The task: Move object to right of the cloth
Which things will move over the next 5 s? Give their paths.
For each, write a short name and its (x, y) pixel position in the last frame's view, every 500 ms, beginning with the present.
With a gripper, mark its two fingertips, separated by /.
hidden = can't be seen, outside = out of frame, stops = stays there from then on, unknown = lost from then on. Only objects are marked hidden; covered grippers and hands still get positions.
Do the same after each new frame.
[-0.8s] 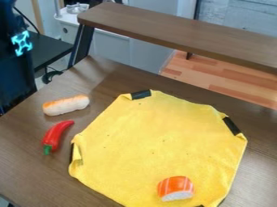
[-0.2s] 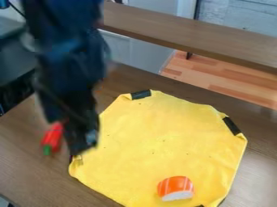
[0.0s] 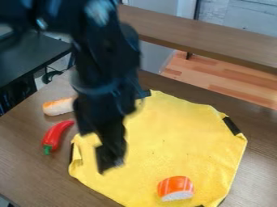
salmon sushi toy: (175, 188) (175, 188) (175, 188) (175, 188) (175, 189) (176, 186) (189, 176) (217, 168) (236, 174) (254, 180) (255, 182)
black robot gripper: (101, 173)/(83, 134) (145, 194)/(124, 162) (175, 205)/(156, 175) (184, 205)/(168, 173) (185, 205)/(171, 177) (183, 199)/(172, 178) (198, 188)/(184, 168) (229, 177)/(209, 161) (248, 182)/(226, 168) (266, 188)/(243, 175) (264, 176)/(237, 163)

